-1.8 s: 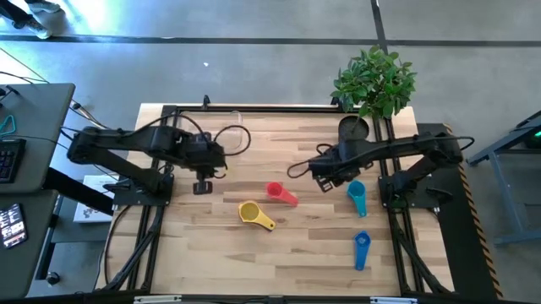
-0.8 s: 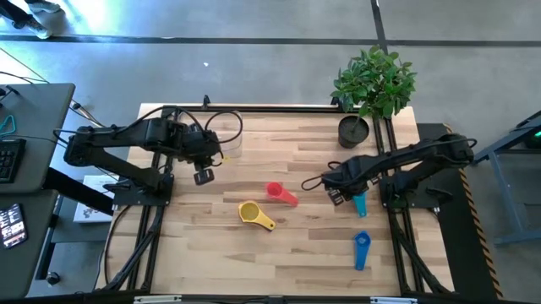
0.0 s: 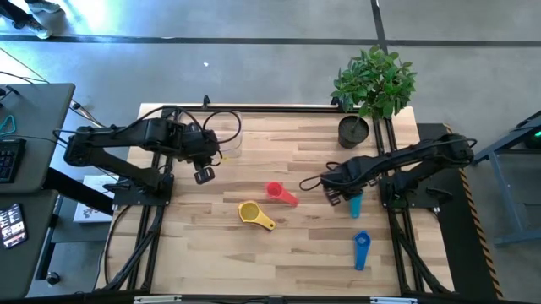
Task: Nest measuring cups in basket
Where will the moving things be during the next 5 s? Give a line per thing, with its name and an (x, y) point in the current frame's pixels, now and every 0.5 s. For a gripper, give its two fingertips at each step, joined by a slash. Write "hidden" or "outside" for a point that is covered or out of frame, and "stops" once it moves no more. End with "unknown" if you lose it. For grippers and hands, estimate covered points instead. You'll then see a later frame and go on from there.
teal measuring cup: (355, 198) (324, 187) (293, 166) (264, 154) (252, 177) (250, 195) (248, 202) (250, 211) (254, 214) stops
robot's left gripper: (210, 154)/(211, 158) (198, 152)/(200, 157) (190, 149)/(192, 154) (189, 149)/(191, 153) (189, 149)/(191, 153) (189, 149)/(191, 153) (189, 148)/(191, 152) (188, 144)/(191, 148) (188, 144)/(191, 148) (188, 148)/(191, 152) (188, 150)/(191, 154)
robot's right gripper: (348, 196)/(348, 195) (315, 182)/(315, 182) (290, 164)/(290, 164) (266, 158)/(266, 158) (254, 179)/(254, 178) (251, 196)/(251, 196) (245, 202)/(245, 202) (248, 212)/(248, 211) (252, 213)/(252, 213) (252, 215)/(252, 215) (251, 219)/(252, 215)

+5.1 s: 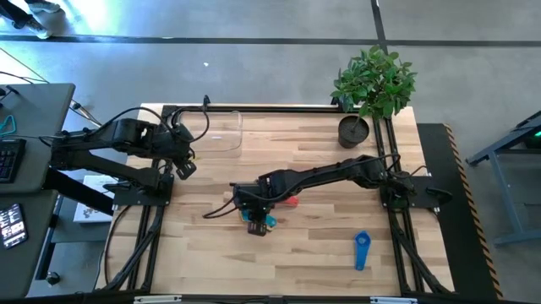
robot's right gripper: (251, 218)/(252, 213) (266, 203)/(268, 198) (273, 209)/(275, 204) (273, 221)/(275, 217) (273, 217)/(276, 213) (280, 204)/(283, 199) (285, 193)/(287, 188) (286, 178)/(288, 174) (289, 171)/(290, 166) (295, 165)/(296, 160) (295, 155)/(297, 150)

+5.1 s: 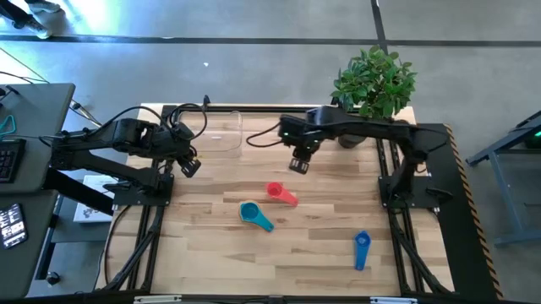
red measuring cup: (281, 193) (281, 193) (281, 193) (281, 193) (281, 193) (281, 193) (277, 195) (263, 201) (255, 209) (255, 214) (255, 214)
robot's right gripper: (298, 156)/(300, 151) (300, 167)/(302, 163) (284, 178)/(285, 173) (276, 183)/(277, 178) (276, 186)/(277, 181) (277, 188)/(279, 184) (274, 188)/(274, 188) (258, 187)/(258, 187) (250, 200)/(250, 200) stops

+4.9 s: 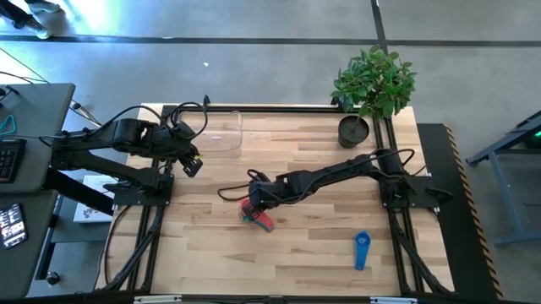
robot's left gripper: (195, 151)/(198, 154) (195, 151)/(198, 154) (195, 151)/(198, 154) (196, 154)/(198, 158) (197, 158)/(199, 162) (197, 158)/(199, 163) (206, 157)/(208, 161) stops
robot's right gripper: (253, 203)/(253, 203) (254, 203)/(254, 203) (251, 203)/(254, 201) (254, 213)/(258, 211) (282, 229)/(287, 228) (325, 237)/(330, 236) (346, 243)/(350, 241) (352, 244)/(356, 243) (355, 242)/(359, 241) (356, 243)/(361, 242) (354, 244)/(355, 244)

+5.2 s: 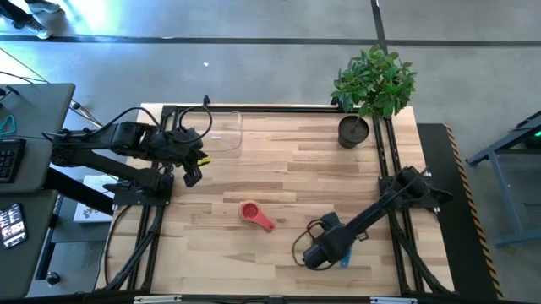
blue measuring cup: (347, 247) (311, 216) (276, 189) (249, 185) (252, 199) (255, 213) stops
robot's left gripper: (207, 157)/(209, 161) (207, 157)/(209, 161) (202, 167)/(204, 171) (195, 168)/(197, 172) stops
robot's right gripper: (343, 239)/(343, 239) (307, 214)/(307, 214) (275, 185)/(275, 185) (243, 182)/(243, 182) (239, 198)/(239, 198) (248, 210)/(248, 210) (250, 215)/(250, 215) (250, 216)/(250, 215) (250, 217)/(250, 213) (253, 210)/(255, 206) (267, 207)/(269, 203)

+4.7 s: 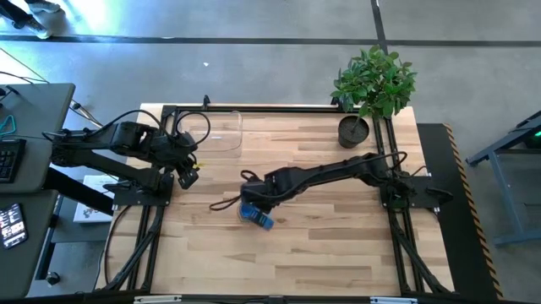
robot's left gripper: (196, 165)/(198, 169) (196, 165)/(198, 169) (196, 164)/(198, 169) (196, 164)/(197, 169) (196, 164)/(197, 169) (196, 164)/(198, 169) (200, 159)/(202, 163) (207, 158)/(209, 162) (209, 157)/(212, 160) (220, 162)/(224, 164) (235, 169)/(238, 172)
robot's right gripper: (260, 205)/(262, 201) (267, 211)/(270, 207) (266, 213)/(268, 210) (268, 209)/(271, 206) (276, 189)/(279, 185) (290, 165)/(293, 161) (323, 152)/(326, 148) (336, 156)/(338, 153) (332, 180)/(332, 176) (336, 185)/(336, 182) (337, 188)/(336, 184)

